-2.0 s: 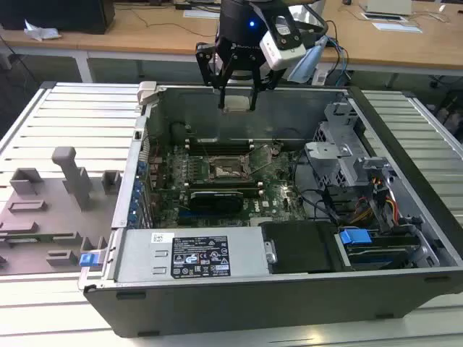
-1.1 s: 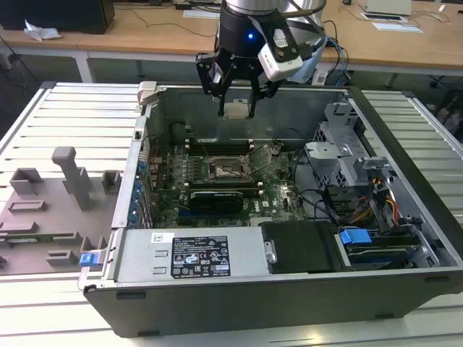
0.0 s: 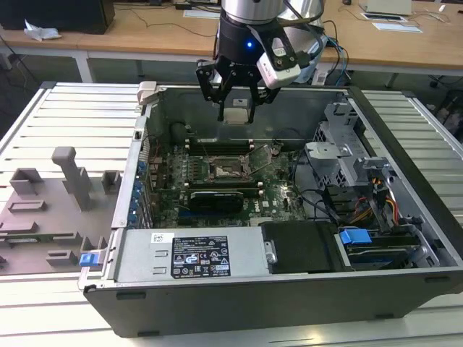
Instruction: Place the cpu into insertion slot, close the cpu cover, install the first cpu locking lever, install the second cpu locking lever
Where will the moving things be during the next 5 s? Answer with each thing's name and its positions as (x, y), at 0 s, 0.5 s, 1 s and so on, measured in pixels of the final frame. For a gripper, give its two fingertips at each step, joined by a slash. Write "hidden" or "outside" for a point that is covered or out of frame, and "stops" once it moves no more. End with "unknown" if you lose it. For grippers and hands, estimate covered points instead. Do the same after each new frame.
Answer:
silver square CPU: (236, 116) (236, 118) (235, 119) (235, 120) (235, 121) (235, 123) (234, 124) (234, 126) (234, 128) (234, 132) (234, 134)
gripper: (247, 122)/(223, 121) (247, 123)/(223, 122) (247, 125)/(223, 124) (247, 125)/(223, 125) (247, 127)/(223, 126) (247, 128)/(223, 127) (247, 129)/(223, 128) (246, 131)/(223, 130) (246, 133)/(222, 132) (246, 137)/(223, 137) (246, 139)/(223, 138)

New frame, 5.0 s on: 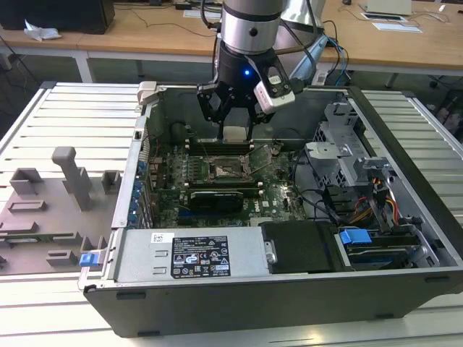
silver square CPU: (234, 134) (234, 137) (234, 139) (234, 142) (234, 144) (234, 147) (234, 150) stops
gripper: (246, 139)/(223, 138) (246, 141)/(223, 140) (245, 143)/(222, 143) (245, 146)/(222, 145) (245, 148)/(222, 148) (245, 151)/(223, 150) (245, 154)/(223, 153) stops

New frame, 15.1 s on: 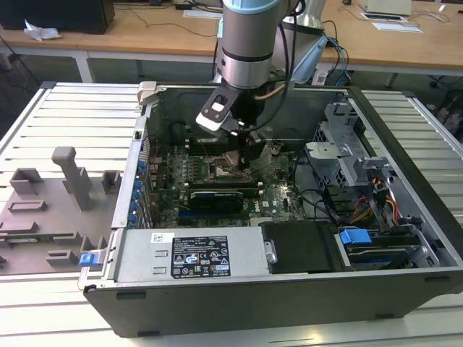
silver square CPU: (237, 156) (237, 156) (237, 157) (238, 157) (238, 157) (238, 157) (237, 157) (235, 157) (232, 158) (228, 160) (227, 160)
gripper: (242, 168)/(233, 154) (242, 169)/(234, 154) (241, 169)/(234, 154) (241, 169)/(235, 154) (240, 169)/(236, 154) (239, 170)/(236, 154) (239, 170)/(236, 155) (238, 170)/(235, 155) (234, 170)/(231, 155) (230, 171)/(227, 156) (228, 171)/(225, 156)

